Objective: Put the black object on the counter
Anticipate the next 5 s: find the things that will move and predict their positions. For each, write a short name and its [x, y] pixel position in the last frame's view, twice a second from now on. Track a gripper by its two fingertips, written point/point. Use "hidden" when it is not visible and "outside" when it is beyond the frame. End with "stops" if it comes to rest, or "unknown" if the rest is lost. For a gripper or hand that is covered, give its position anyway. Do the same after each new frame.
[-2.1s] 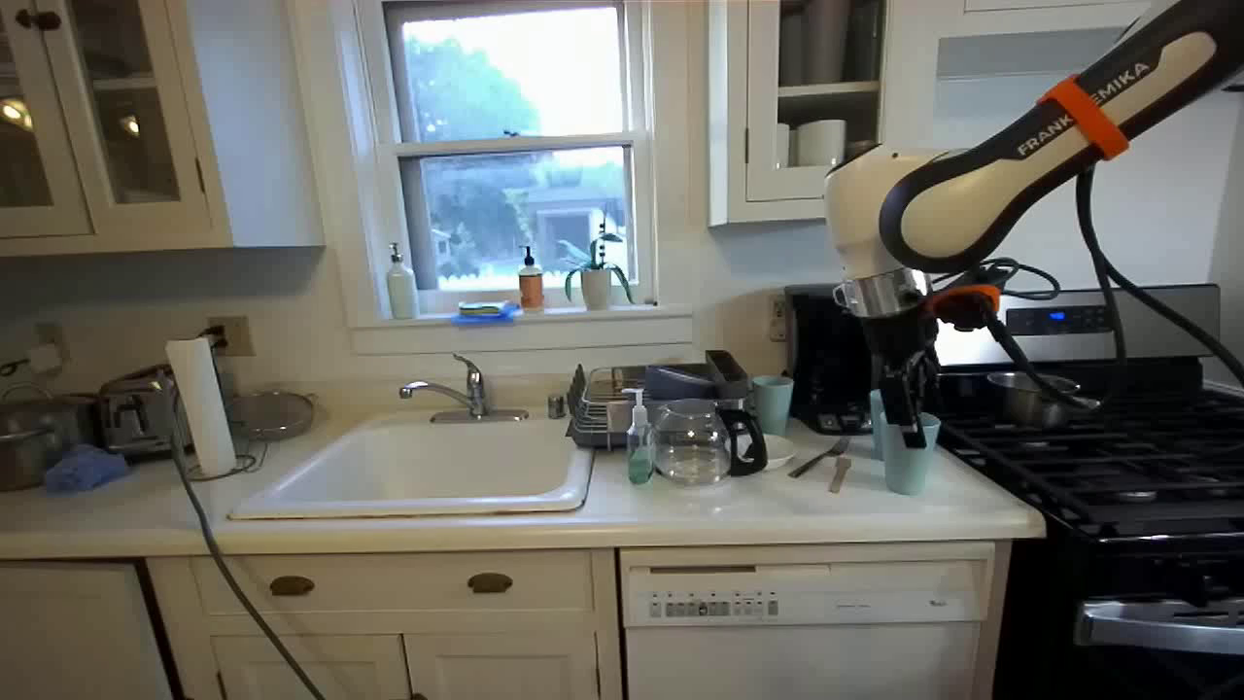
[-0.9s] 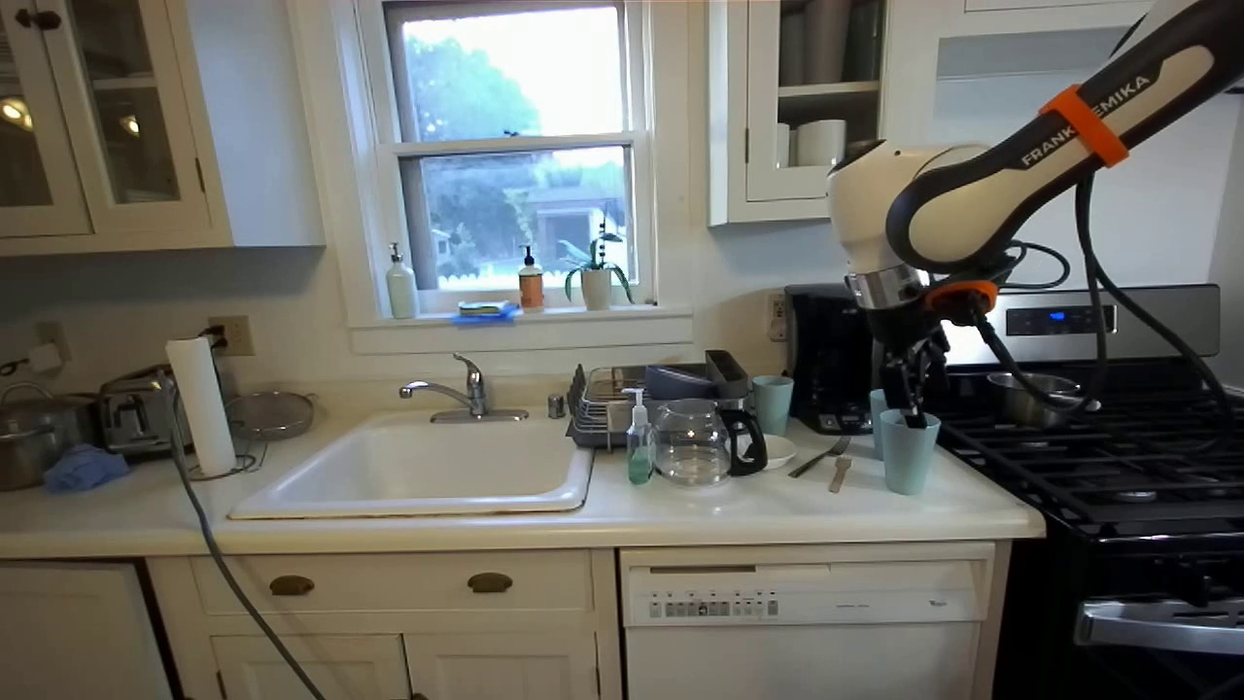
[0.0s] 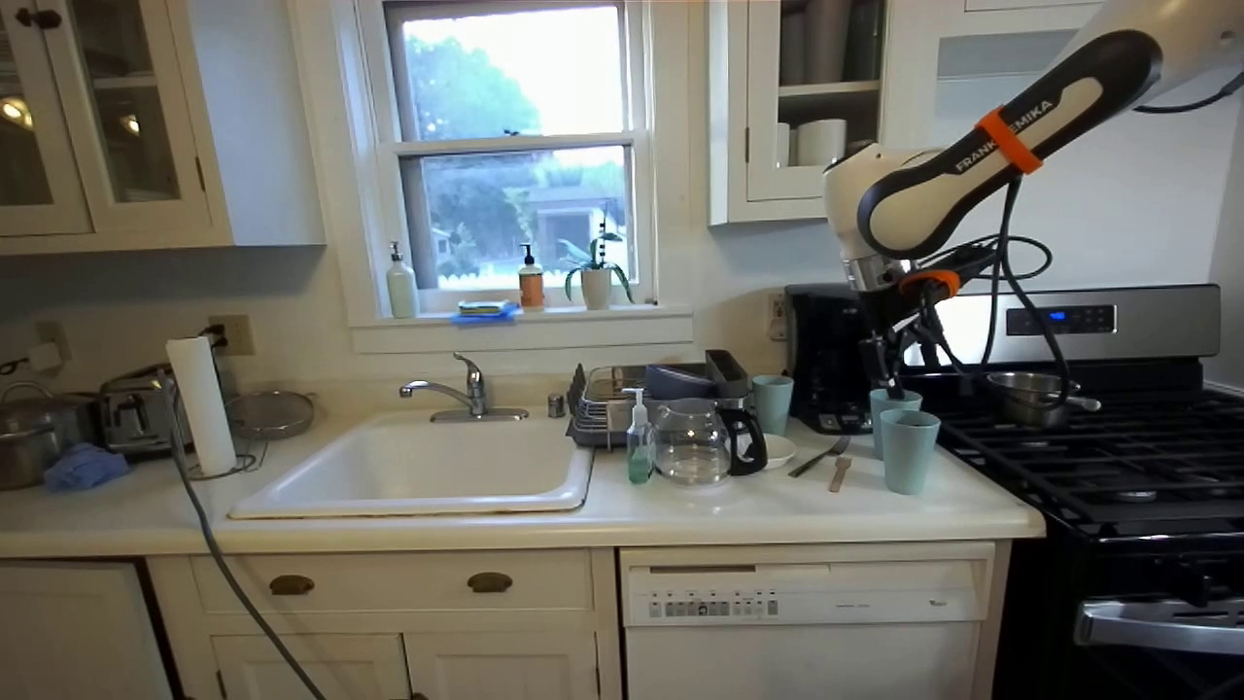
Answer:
gripper: [931, 367]/[897, 395] [916, 384]/[868, 405] [927, 389]/[872, 406] [923, 391]/[867, 406] [868, 402]/[811, 400] [830, 415]/[778, 407] [796, 436]/[749, 426] [777, 442]/[736, 432] [763, 451]/[738, 445] [763, 455]/[746, 452] [760, 455]/[747, 453]

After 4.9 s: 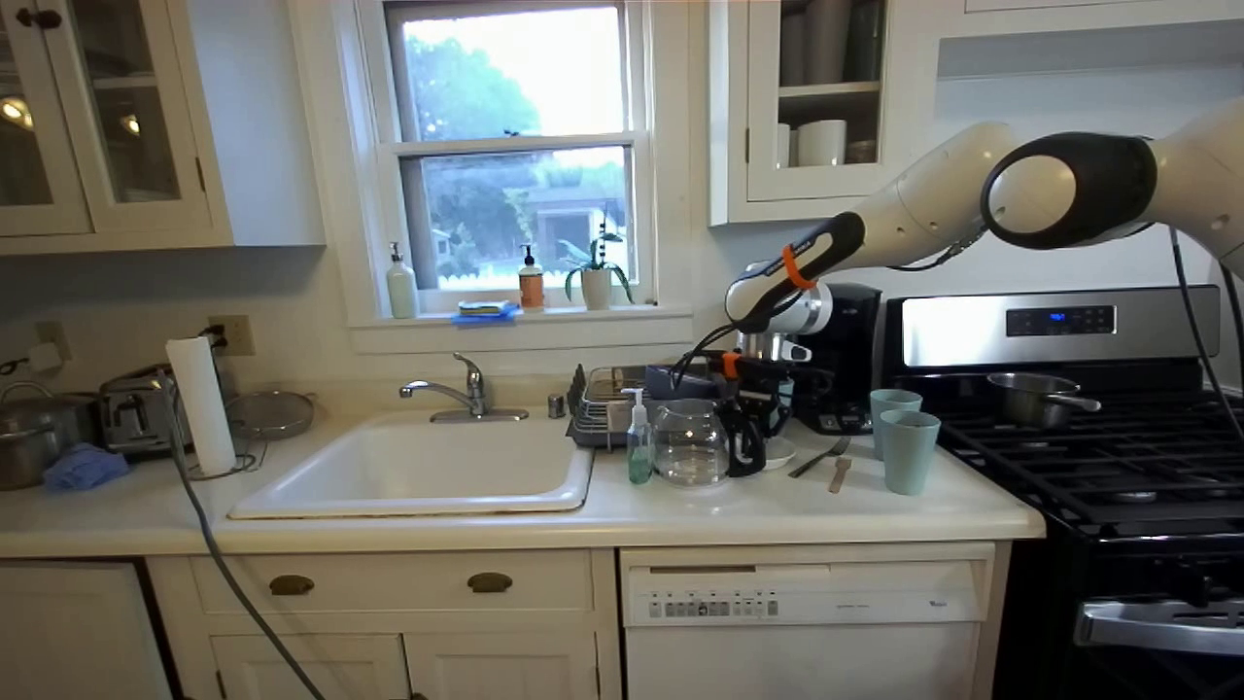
small black scoop: [752, 455] [752, 455] [752, 455] [752, 455] [753, 455] [755, 455] [757, 455] [774, 446] [802, 430] [830, 430] [841, 437]
gripper: [762, 455]/[746, 452] [757, 458]/[746, 456] [754, 458]/[745, 455] [754, 455]/[750, 454] [761, 452]/[754, 450] [770, 458]/[744, 452] [765, 465]/[751, 462] [760, 439]/[756, 437] [816, 407]/[811, 407] [843, 434]/[838, 435] [849, 439]/[844, 439]

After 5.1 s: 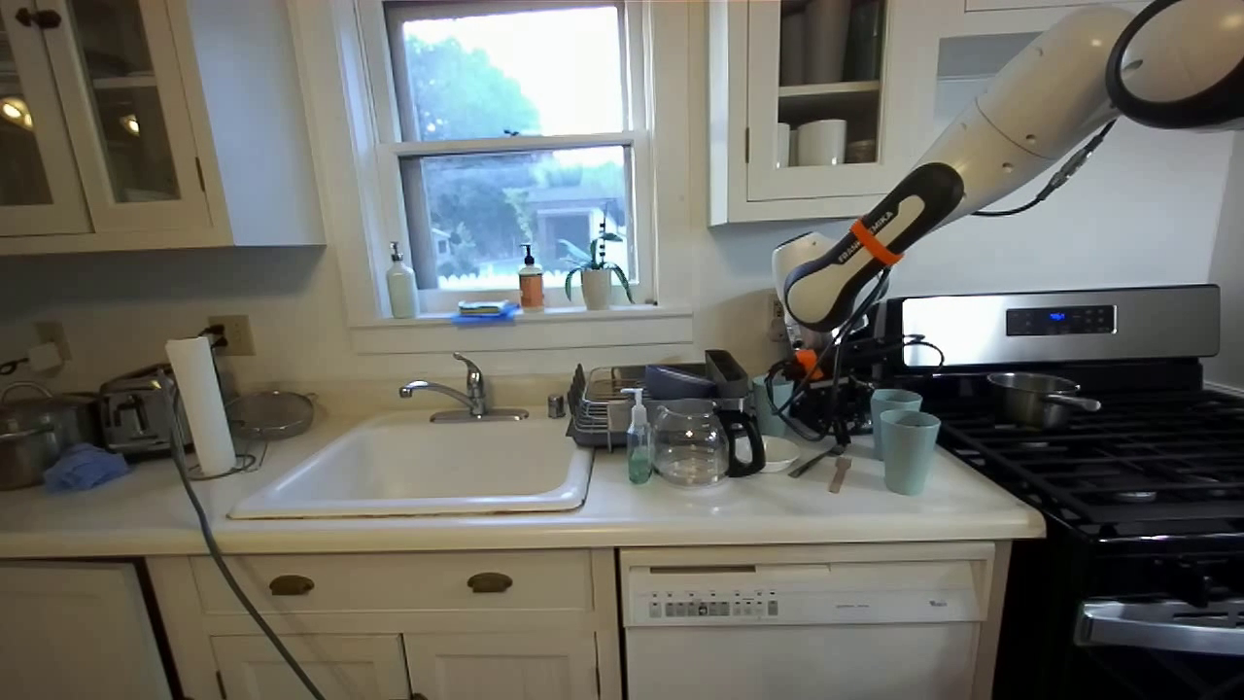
small black scoop: [842, 437] [829, 466] [818, 478] [818, 483] [817, 489] [816, 492] [812, 490] stops
gripper: [846, 440]/[841, 441] [835, 467]/[829, 467] [826, 479]/[820, 479] [815, 491]/[810, 491] [818, 499]/[812, 499] [820, 500]/[814, 501] [816, 497]/[810, 497] [829, 497]/[797, 497] [838, 486]/[783, 487] [850, 459]/[797, 465] [859, 387]/[806, 390]

